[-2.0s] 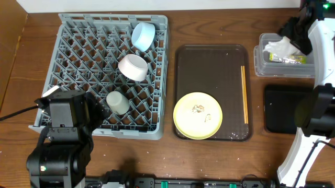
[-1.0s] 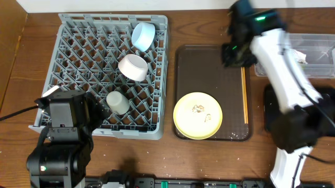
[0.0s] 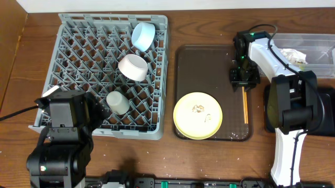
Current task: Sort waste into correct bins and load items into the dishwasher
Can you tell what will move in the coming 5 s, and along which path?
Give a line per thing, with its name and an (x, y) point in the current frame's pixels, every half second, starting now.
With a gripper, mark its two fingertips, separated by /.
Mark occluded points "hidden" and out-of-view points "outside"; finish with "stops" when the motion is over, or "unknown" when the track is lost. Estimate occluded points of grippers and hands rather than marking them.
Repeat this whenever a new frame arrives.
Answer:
wooden chopstick: (243, 95) (240, 95) (213, 75) (166, 51) (154, 68) (159, 85) stops
right gripper: (235, 90)/(247, 90) (236, 90)/(243, 90) (212, 71)/(216, 72) (165, 49)/(169, 50) (153, 61)/(158, 62) (158, 66)/(167, 67) (207, 76)/(223, 77) (234, 87)/(248, 87) (237, 91)/(246, 92) (238, 81)/(250, 82) (235, 86)/(247, 86)

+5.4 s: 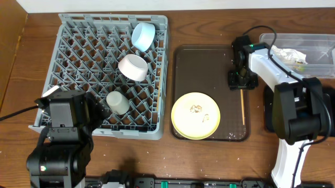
wooden chopstick: (242, 96) (241, 91) (192, 55) (162, 66) (152, 82) (154, 89) stops
yellow plate: (196, 116) (196, 116) (196, 116) (196, 116) (196, 116) (196, 116) (196, 116) (208, 107) (216, 103) stops
rice and food scraps: (198, 115) (198, 115) (198, 115) (198, 115) (198, 115) (198, 115) (198, 115) (210, 107) (218, 102) stops
right gripper: (233, 89)/(245, 89) (238, 84)/(243, 84) (191, 48)/(195, 49) (161, 62)/(165, 63) (160, 69)/(169, 70) (182, 81)/(191, 80) (204, 98)/(211, 96) (221, 98)/(228, 97) (221, 80)/(232, 82) (190, 102)/(203, 102) (190, 112)/(201, 109)

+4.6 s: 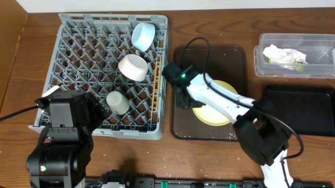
yellow plate: (216, 103) (216, 103) (219, 110) (216, 102) (225, 98) (244, 90) (271, 88) (296, 95) (300, 96) (304, 94) (309, 90)
rice and food scraps: (218, 102) (218, 102) (220, 107) (219, 99) (228, 96) (247, 89) (274, 90) (301, 103) (304, 105) (305, 109) (306, 113)
right gripper: (184, 107)/(197, 107) (191, 113)/(202, 110) (195, 114)/(202, 110) (194, 107)/(199, 104) (203, 101)/(208, 98) (220, 88)/(226, 85) (252, 75)/(258, 72) (291, 73)/(297, 73) (298, 71)/(304, 73) (305, 69)/(311, 72) (314, 67)/(319, 70)

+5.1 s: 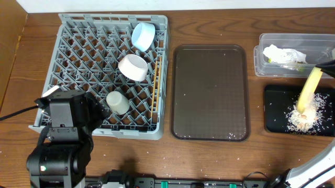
yellow plate: (309, 90) (307, 90) (305, 88) (302, 86) (298, 81) (293, 74) (274, 68) (228, 62) (183, 56) (152, 52) (152, 51)
right gripper: (315, 67)/(320, 69) (313, 67)/(319, 69) (312, 64)/(317, 67) (311, 62)/(316, 65) (307, 57)/(313, 60) (303, 51)/(308, 54) (283, 45)/(288, 49) (231, 42)/(237, 47) (179, 39)/(186, 44) (156, 49)/(165, 53) (191, 85)/(206, 84)

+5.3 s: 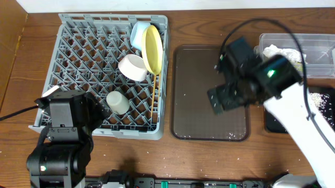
right gripper: (214, 109)/(233, 104) (214, 132)/(233, 125) (218, 139)/(237, 132) (219, 135)/(241, 130) (238, 118)/(266, 119) (250, 110)/(282, 111) (259, 107)/(291, 106) (262, 106)/(295, 104) stops

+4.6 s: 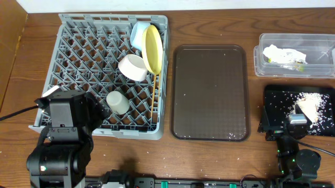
left gripper: (68, 100)/(99, 119) (68, 100)/(99, 119) (76, 102)/(108, 110) (92, 103)/(124, 99) (106, 103)/(135, 103) (110, 105)/(137, 105) (108, 107)/(135, 105) (108, 106)/(135, 106) (109, 105)/(137, 106) stops

